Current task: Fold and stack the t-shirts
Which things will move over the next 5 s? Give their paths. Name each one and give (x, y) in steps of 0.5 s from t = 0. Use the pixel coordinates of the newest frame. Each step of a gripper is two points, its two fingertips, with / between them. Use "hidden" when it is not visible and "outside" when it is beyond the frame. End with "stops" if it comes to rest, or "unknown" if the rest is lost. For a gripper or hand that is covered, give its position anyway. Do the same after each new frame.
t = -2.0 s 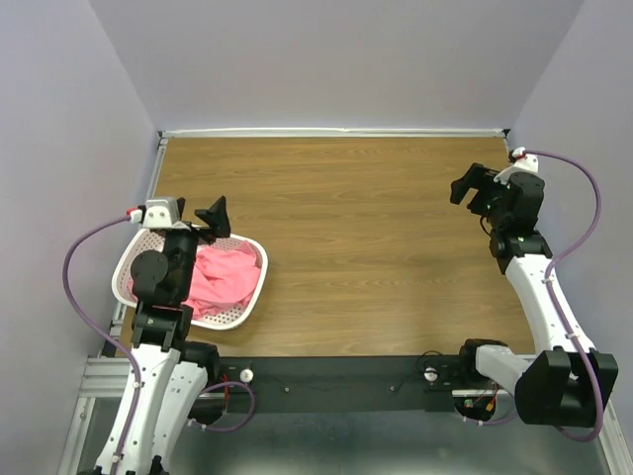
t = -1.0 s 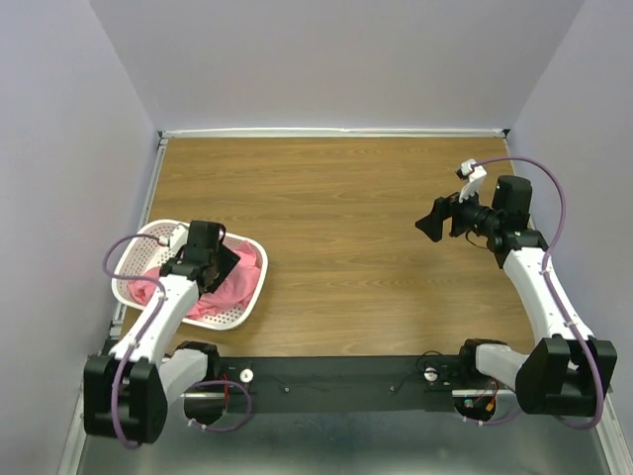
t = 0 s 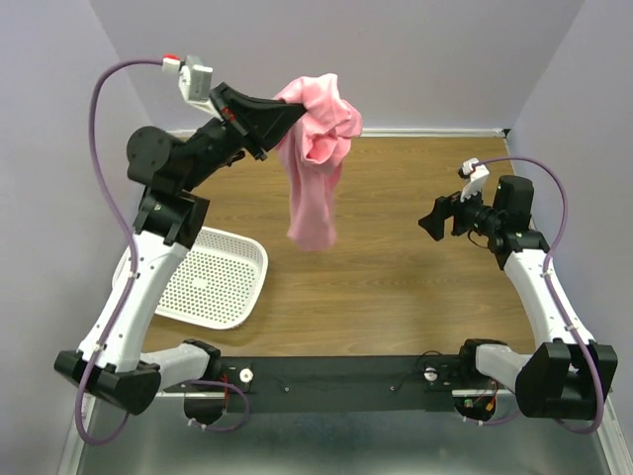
pink t-shirt: (316, 158) (336, 204) (332, 231) stops
white perforated basket: (190, 274) (190, 274) (190, 274) (191, 266) (194, 227) (202, 165) (184, 160) (178, 161) stops
robot's left gripper: (303, 102)/(303, 102) (319, 150)/(342, 160) (247, 234)/(271, 215) (223, 249)/(237, 229) (243, 224)/(243, 224) (244, 165)/(244, 165) (217, 172)/(220, 172) (190, 143)/(225, 142) (253, 208)/(274, 219) (247, 204)/(269, 214) (247, 204)/(269, 214)
robot's right gripper: (420, 220)/(445, 208) (424, 219)/(450, 207) (424, 219)/(450, 207) (424, 219)/(450, 207) (424, 219)/(450, 207) (424, 219)/(450, 207) (423, 219)/(449, 207) (396, 239)/(411, 222) (362, 236)/(373, 222) (345, 226)/(356, 213) (344, 225)/(344, 225)

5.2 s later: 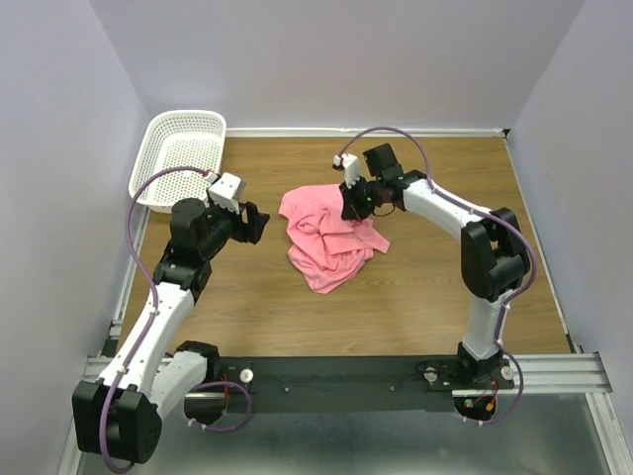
pink t-shirt: (330, 234) (347, 232) (366, 230) (384, 228) (382, 199) (383, 173) (382, 159) (379, 199) (378, 257) (375, 268) (375, 268)
robot's left gripper: (247, 204)/(269, 214) (271, 208)/(291, 222) (344, 233)/(357, 254) (356, 237)/(356, 237) (322, 145)/(322, 145) (309, 140)/(309, 140) (329, 88)/(329, 88) (324, 177)/(324, 177) (307, 275)/(323, 293) (296, 261)/(319, 262) (302, 272)/(319, 275)
robot's right gripper: (342, 217)/(342, 217) (372, 158)/(372, 158) (395, 158)/(395, 158) (410, 160)/(410, 160) (474, 103)/(474, 103) (505, 82)/(505, 82) (470, 66)/(470, 66) (463, 173)/(463, 173) (424, 273)/(441, 239) (379, 269)/(385, 250) (357, 260)/(363, 244)

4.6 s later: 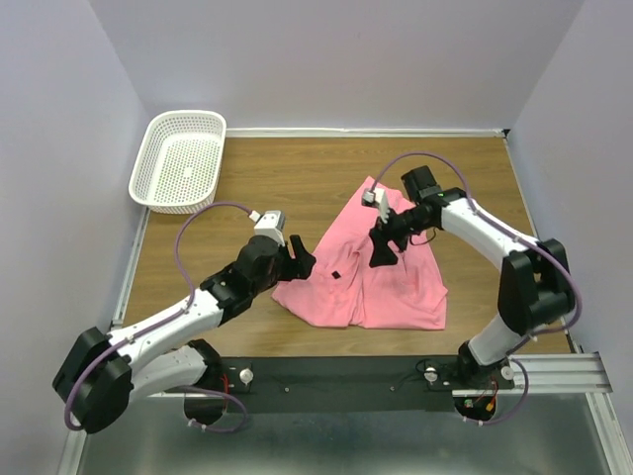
pink t-shirt: (375, 268) (375, 268) (374, 244) (388, 188) (449, 195) (388, 245) (358, 267) (346, 275) stops
robot's left gripper: (293, 258)/(315, 259) (304, 272)/(318, 275) (317, 261)/(317, 261) (315, 126)/(315, 126) (398, 146)/(398, 146) (292, 174)/(292, 174) (228, 234)/(244, 226) (280, 181)/(297, 182) (302, 174)/(309, 175) (292, 175)/(299, 176) (297, 181)/(304, 182)
robot's right gripper: (371, 264)/(377, 245) (356, 260)/(362, 246) (360, 245)/(360, 245) (466, 70)/(466, 70) (631, 40)/(631, 40) (403, 92)/(403, 92) (341, 169)/(361, 156) (435, 222)/(458, 212) (438, 238)/(458, 231) (437, 241)/(456, 236) (438, 242)/(457, 237)

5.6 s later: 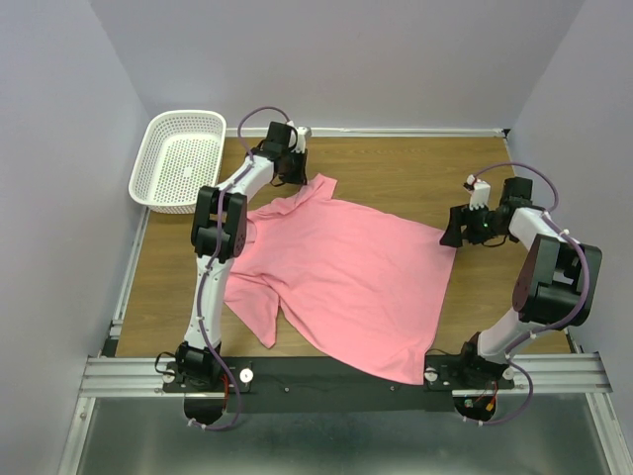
pink t-shirt: (346, 275) (345, 274) (344, 272) (354, 249) (370, 228) (374, 223) (360, 216) (360, 179) (341, 232) (364, 272) (358, 253)
robot's left gripper: (305, 182)/(305, 182) (298, 145)/(298, 145) (298, 145)/(298, 145) (298, 127)/(298, 127) (294, 116)/(294, 116) (292, 114)/(292, 114) (280, 91)/(280, 91) (225, 89)/(225, 89) (117, 122)/(117, 122) (266, 116)/(266, 116) (293, 138)/(293, 138)
robot's right gripper: (441, 242)/(460, 237) (446, 244)/(463, 243) (451, 237)/(457, 238) (467, 215)/(467, 215) (472, 177)/(472, 177) (468, 178)/(468, 178) (469, 182)/(469, 182) (533, 125)/(533, 125) (622, 91)/(622, 91) (490, 174)/(490, 174) (457, 189)/(457, 189)

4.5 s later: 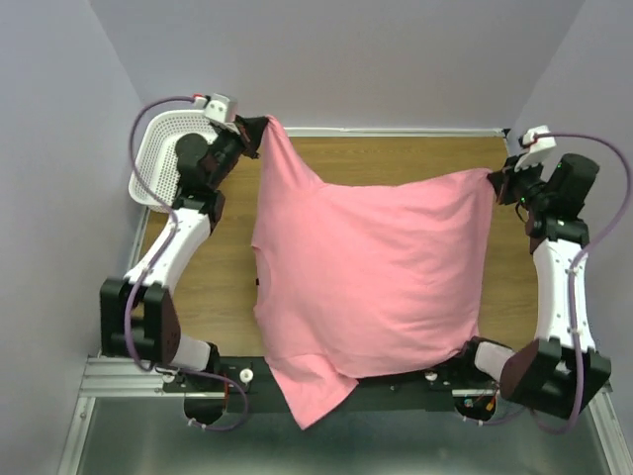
pink t-shirt: (364, 272) (358, 253) stops
robot's left gripper: (266, 117)/(266, 117) (293, 138)/(293, 138) (292, 127)/(292, 127) (291, 134)/(291, 134) (289, 141)/(289, 141) (282, 139)/(282, 139) (279, 141)/(279, 141) (277, 146)/(277, 146) (275, 150)/(275, 150) (275, 153)/(275, 153) (274, 157)/(274, 157)
robot's right gripper: (490, 174)/(490, 174) (457, 189)/(457, 189) (463, 174)/(463, 174) (462, 178)/(462, 178) (464, 177)/(464, 177) (465, 181)/(465, 181) (468, 183)/(468, 183) (469, 187)/(469, 187) (470, 191)/(470, 191) stops

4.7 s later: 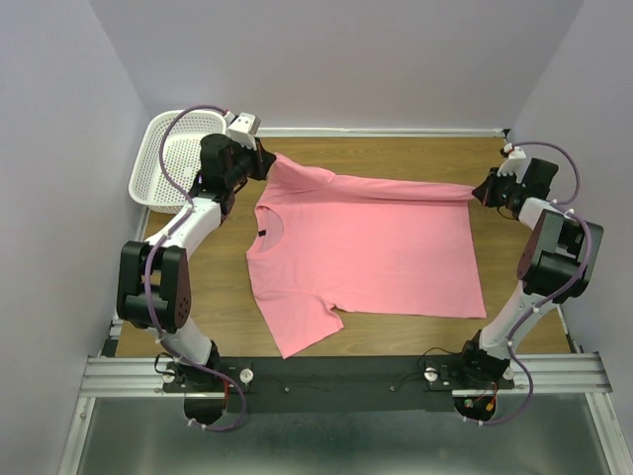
pink t-shirt: (358, 248) (358, 249) (358, 250) (358, 253) (358, 256) (358, 259) stops
robot's left gripper: (274, 155)/(274, 155) (274, 157)/(274, 157) (271, 156)/(271, 156) (270, 156)/(270, 156) (270, 163)/(270, 163) (269, 186)/(269, 186) (268, 200)/(268, 200) (248, 199)/(270, 205) (284, 204)/(298, 209) (297, 201)/(310, 207) (306, 208)/(311, 211)
robot's right gripper: (474, 192)/(474, 192) (474, 196)/(474, 196) (474, 198)/(474, 198) (473, 201)/(473, 201) (471, 208)/(471, 208) (463, 219)/(484, 215) (459, 233)/(481, 225) (455, 239)/(476, 231) (451, 243)/(471, 235) (448, 246)/(467, 238) (447, 247)/(466, 239)

